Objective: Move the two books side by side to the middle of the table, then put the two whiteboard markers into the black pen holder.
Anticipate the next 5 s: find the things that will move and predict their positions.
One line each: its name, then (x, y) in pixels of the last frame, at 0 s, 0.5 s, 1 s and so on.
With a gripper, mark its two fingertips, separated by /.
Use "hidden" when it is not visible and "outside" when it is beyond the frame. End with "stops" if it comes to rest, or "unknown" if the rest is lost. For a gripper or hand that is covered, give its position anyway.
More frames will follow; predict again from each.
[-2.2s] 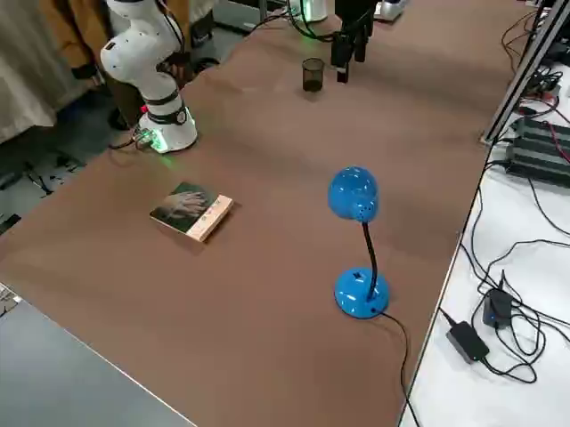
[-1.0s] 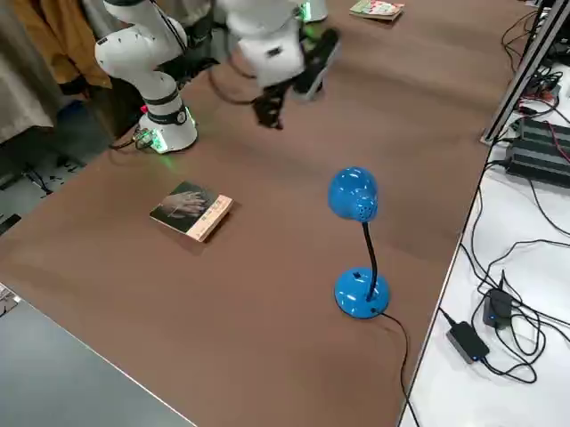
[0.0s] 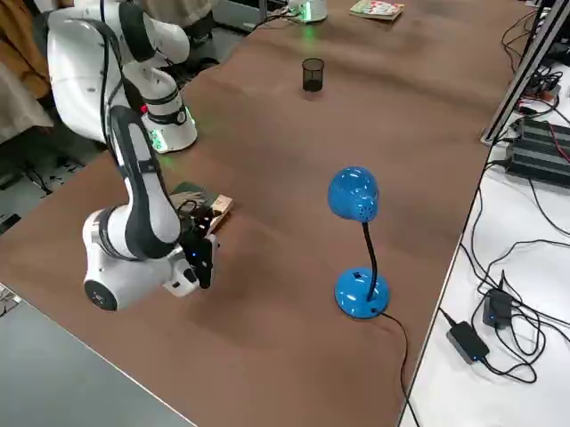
dark-covered book: (191, 211) (191, 211) (191, 211) (191, 210) (192, 199) (201, 147) (209, 95) (214, 64) hidden (392, 71) (388, 85)
colorful book: (377, 10) (377, 10) (377, 10) (376, 9) (375, 9) hidden hidden hidden (417, 12) (421, 36) (414, 54)
robot's left gripper: outside outside outside/(402, 7) outside/(399, 9) (396, 5)/(397, 8) outside outside outside outside (447, 24)/(447, 27) (434, 58)/(433, 61)
robot's right gripper: (218, 242)/(219, 212) (222, 245)/(219, 218) (212, 241)/(208, 216) (205, 230)/(203, 216) (204, 221)/(203, 217) (199, 198)/(198, 193) (179, 124)/(179, 117) (256, 55)/(257, 47) (351, 41)/(354, 34) (397, 72)/(400, 66) (400, 97)/(402, 92)

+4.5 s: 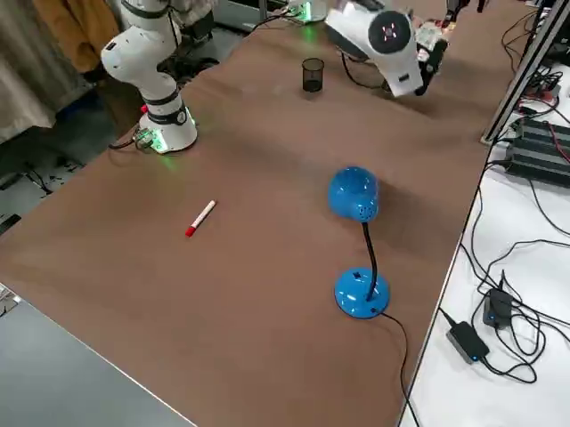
dark-covered book: (392, 71) (388, 85) (384, 98) (381, 109) (378, 120) stops
colorful book: (421, 36) (414, 54) (406, 73) (400, 85) (393, 90) (391, 93) stops
robot's left gripper: (447, 24)/(447, 27) (434, 58)/(433, 61) (428, 71)/(428, 74) (425, 77)/(424, 80) (421, 77)/(419, 86) (435, 56)/(435, 69) (446, 16)/(450, 25) outside outside outside outside
robot's right gripper: (397, 72)/(400, 66) (400, 97)/(402, 92) (396, 114)/(399, 110) (393, 120)/(395, 116) (391, 133)/(402, 111) (402, 122)/(414, 97) (362, 117)/(375, 88) (281, 115)/(290, 83) (242, 178)/(240, 146) (238, 218)/(224, 193) (222, 234)/(201, 215)

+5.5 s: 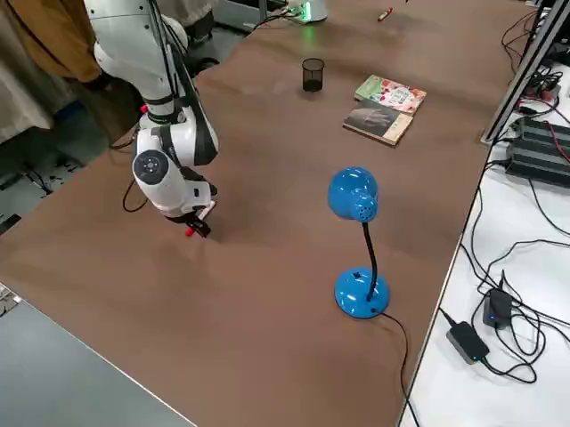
white marker with red cap: (200, 218) (199, 218) (198, 217) (199, 213) (212, 186) (241, 127) (274, 87) (313, 75) (352, 63) (372, 62) (378, 67)
white marker with red cap: (385, 14) (385, 14) (385, 13) (387, 13) (390, 11) (395, 5) (398, 2) hidden hidden hidden (346, 41)
robot's left gripper: outside (388, 11)/(400, 13) (386, 12)/(396, 14) (387, 11)/(394, 13) (394, 12)/(397, 12) outside outside outside outside outside (353, 26)/(356, 27)
robot's right gripper: (203, 233)/(181, 217) (194, 232)/(174, 218) (191, 229)/(186, 226) (193, 228)/(189, 225) (196, 209)/(190, 207) (220, 152)/(213, 148) (281, 72)/(275, 68) (329, 43)/(324, 39) (354, 58)/(349, 55) (367, 69)/(362, 66) (372, 73)/(367, 71)

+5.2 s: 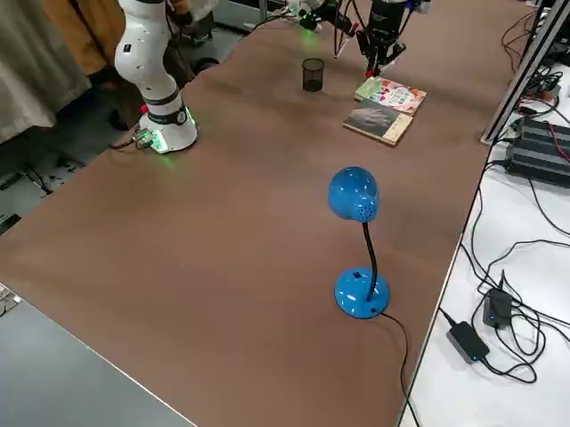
white marker with red cap: (381, 68) (382, 70) (383, 71) (383, 72) (382, 72) (366, 53) (350, 35) (335, 23) (321, 39) (312, 49) (309, 51)
white marker with red cap: (346, 41) (338, 43) (329, 45) (321, 54) (315, 69) stops
robot's left gripper: (353, 32)/(355, 33) (340, 38)/(342, 39) (335, 38)/(337, 39) (329, 38)/(332, 40) (327, 32)/(340, 37) (355, 6)/(376, 7) outside outside outside outside outside
robot's right gripper: (375, 74)/(370, 72) (377, 78)/(373, 76) (377, 77)/(373, 74) (377, 77)/(372, 75) (377, 78)/(372, 75) (370, 61)/(365, 59) (358, 44)/(354, 43) (325, 11)/(321, 11) (307, 27)/(303, 27) (309, 42)/(306, 43) (308, 43)/(305, 44)

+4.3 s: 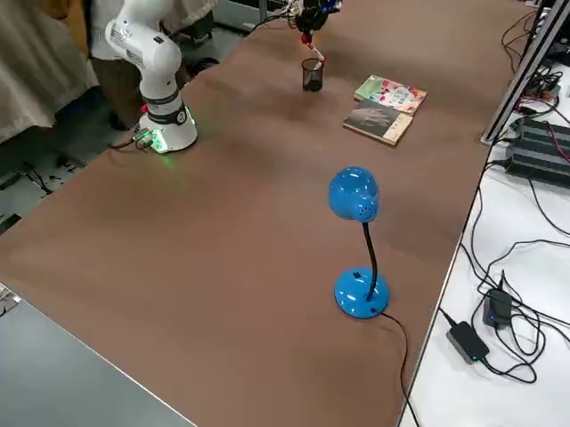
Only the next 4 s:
white marker with red cap: (313, 48) (310, 50) (308, 52) (307, 56) (309, 65) (311, 75) stops
robot's right gripper: (309, 41)/(305, 42) (309, 43)/(305, 44) (306, 44)/(303, 45) (303, 49)/(300, 50) (305, 52)/(299, 53) (314, 43)/(296, 47) (338, 6)/(321, 13) (358, 44)/(350, 38) (362, 73)/(364, 57)

